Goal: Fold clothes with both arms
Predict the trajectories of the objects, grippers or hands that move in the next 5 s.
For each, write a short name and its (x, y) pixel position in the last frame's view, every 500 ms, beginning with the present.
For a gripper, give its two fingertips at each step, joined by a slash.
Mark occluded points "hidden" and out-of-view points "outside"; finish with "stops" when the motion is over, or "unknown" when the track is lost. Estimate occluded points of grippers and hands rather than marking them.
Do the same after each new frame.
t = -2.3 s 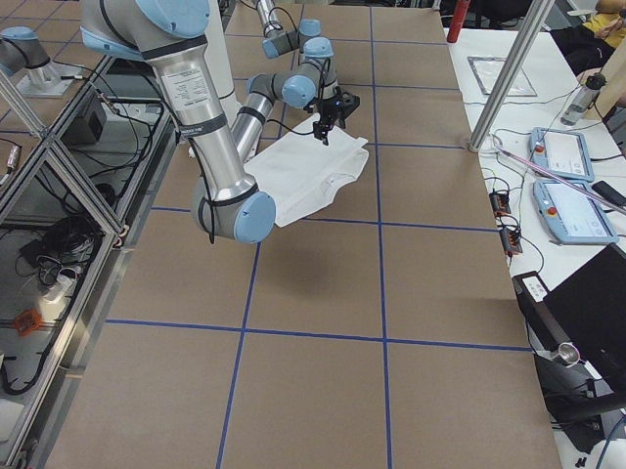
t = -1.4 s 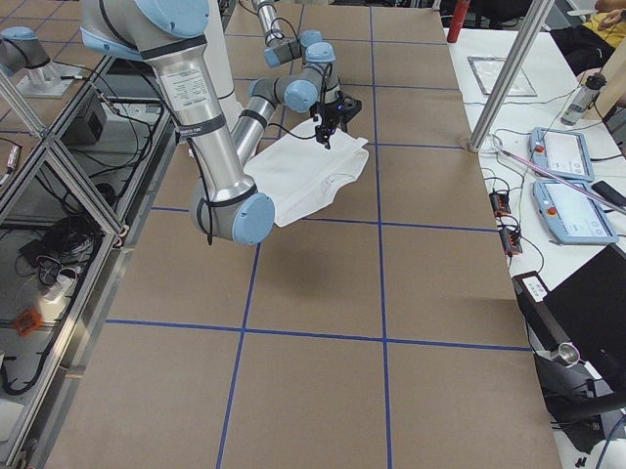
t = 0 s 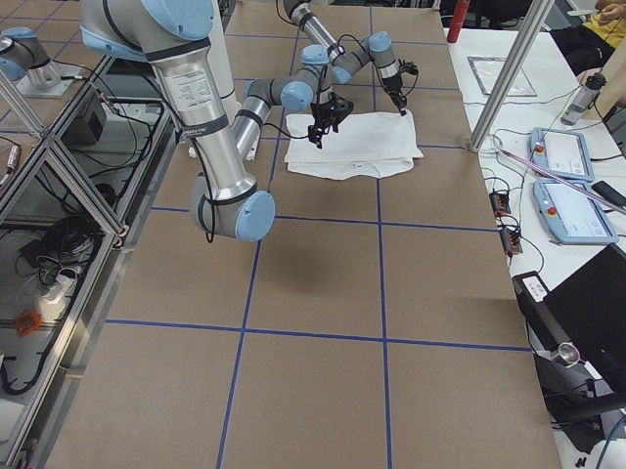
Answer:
robot's left gripper: (403, 115)/(403, 116) (402, 112)/(405, 114) (389, 102)/(392, 104) stops
robot's right gripper: (335, 134)/(320, 148) (325, 134)/(312, 149) (306, 141)/(299, 155) (292, 150)/(293, 163) (289, 152)/(291, 163) (291, 157)/(294, 167) (292, 169)/(297, 179) (294, 165)/(296, 176) (304, 146)/(294, 161) (307, 153)/(292, 166) (305, 159)/(291, 170)

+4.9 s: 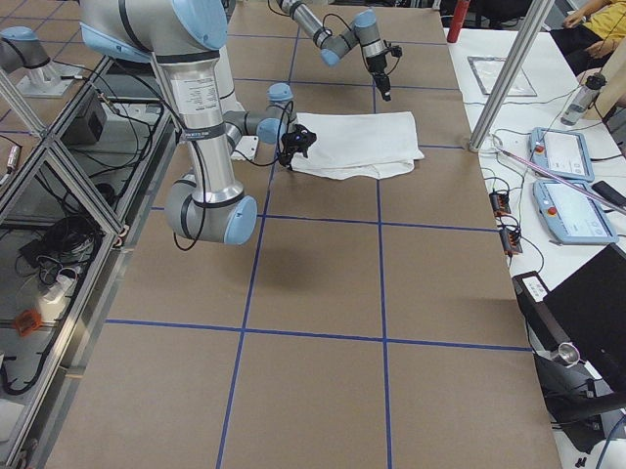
white shirt: (353, 145) (353, 145) (355, 144) (355, 144) (355, 144) (355, 144) (355, 144) (355, 144) (355, 144) (348, 142) (339, 139)
robot's left gripper: (386, 100)/(388, 102) (385, 100)/(388, 102) (385, 99)/(388, 101) (368, 98)/(371, 98) (328, 101)/(332, 101) (299, 111)/(304, 113) (292, 115)/(296, 116) (289, 116)/(294, 118) (291, 117)/(292, 118) (278, 105)/(278, 105) (268, 87)/(269, 87)
robot's right gripper: (306, 158)/(291, 170) (301, 164)/(294, 170) (296, 164)/(295, 165) (296, 159)/(295, 160) (296, 157)/(295, 157) (296, 156)/(295, 157) (296, 156)/(295, 157) (296, 155)/(295, 156) (295, 155)/(295, 156) (288, 147)/(287, 148) (278, 131)/(277, 132)

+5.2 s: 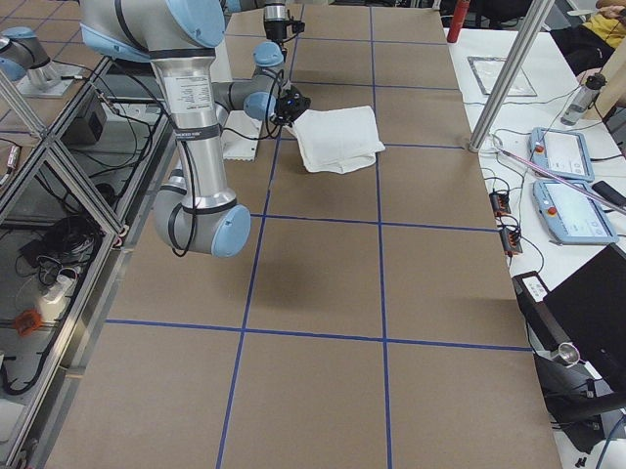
white shirt: (335, 138) (342, 140) (347, 141) stops
robot's left gripper: (279, 79)/(280, 79) (324, 86)/(324, 86) (350, 95)/(350, 95) (382, 93)/(385, 97) (384, 84)/(388, 89) (385, 62)/(384, 67) (384, 30)/(378, 37) (383, 3)/(375, 13) outside/(373, 7) outside outside
robot's right gripper: (291, 126)/(290, 127) (338, 128)/(336, 129) (365, 136)/(364, 137) (401, 145)/(396, 152) (416, 156)/(406, 173) (417, 190)/(412, 212) (408, 233)/(412, 260) (385, 260)/(392, 290) (349, 267)/(354, 298) (342, 267)/(345, 299) (337, 266)/(340, 298)

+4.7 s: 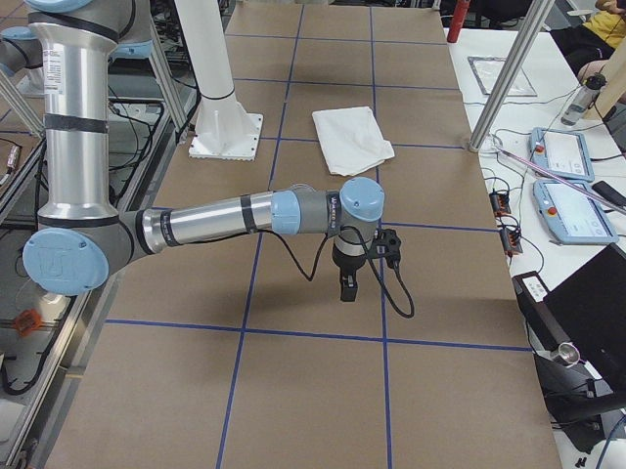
robot's right gripper: (341, 266)/(344, 297) (336, 265)/(339, 296) (332, 268)/(336, 299) (329, 274)/(332, 305) (329, 278)/(333, 309) (329, 273)/(333, 304) (330, 267)/(334, 298) stops

